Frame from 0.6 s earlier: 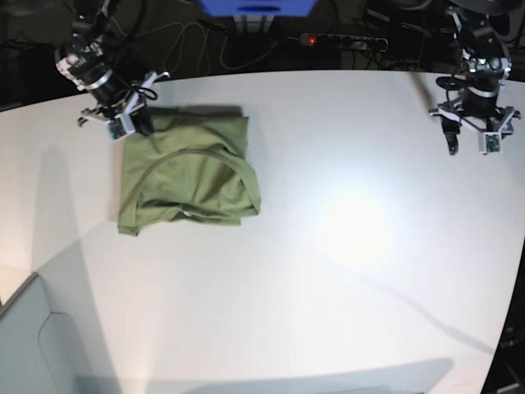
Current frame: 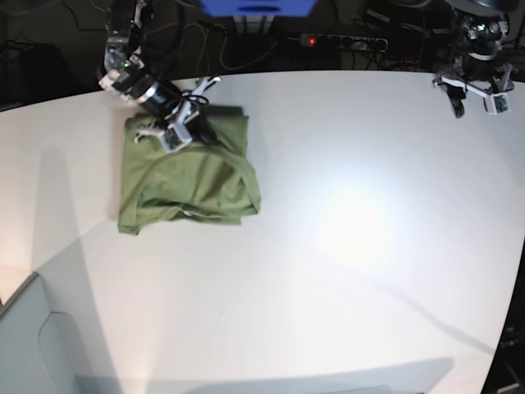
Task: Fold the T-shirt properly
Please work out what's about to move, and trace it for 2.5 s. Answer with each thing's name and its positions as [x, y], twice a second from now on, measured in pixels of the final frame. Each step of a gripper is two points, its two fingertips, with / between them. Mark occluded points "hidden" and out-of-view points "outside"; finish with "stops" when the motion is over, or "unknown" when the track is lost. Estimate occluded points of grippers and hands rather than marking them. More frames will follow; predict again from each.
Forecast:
robot's left gripper: [497, 108]/[471, 115] [493, 92]/[467, 98] [460, 48]/[460, 48] [398, 1]/[398, 1] [343, 1]/[343, 1] [326, 4]/[326, 4]
robot's right gripper: [206, 146]/[205, 146] [192, 131]/[191, 132] [118, 102]/[117, 102] [152, 30]/[151, 30] [190, 20]/[189, 20] [159, 29]/[158, 29]

